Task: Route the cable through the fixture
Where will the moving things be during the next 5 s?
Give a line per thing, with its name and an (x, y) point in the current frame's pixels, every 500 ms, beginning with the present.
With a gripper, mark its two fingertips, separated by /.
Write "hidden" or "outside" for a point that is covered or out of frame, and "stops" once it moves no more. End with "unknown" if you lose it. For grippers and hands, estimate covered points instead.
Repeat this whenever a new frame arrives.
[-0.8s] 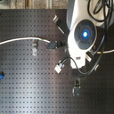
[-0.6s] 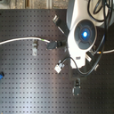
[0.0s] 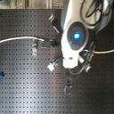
white cable with colored tape: (57, 45) (57, 48) (57, 50) (57, 52) (57, 53) (58, 53) (58, 53) (58, 54) (58, 54) stops
robot's right gripper: (68, 47)/(68, 46) (67, 52)/(67, 50) (68, 51)/(67, 50) (66, 54)/(65, 53) (64, 56)/(64, 55) (65, 55)/(65, 54) (65, 55)/(64, 54) (62, 55)/(61, 54) (63, 54)/(62, 53) (62, 54)/(62, 54) (62, 54)/(61, 54)

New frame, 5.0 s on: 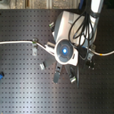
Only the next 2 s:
robot's right gripper: (62, 54)/(61, 54) (62, 54)/(61, 54) (58, 56)/(57, 55) (59, 57)/(58, 57) (60, 56)/(59, 56)

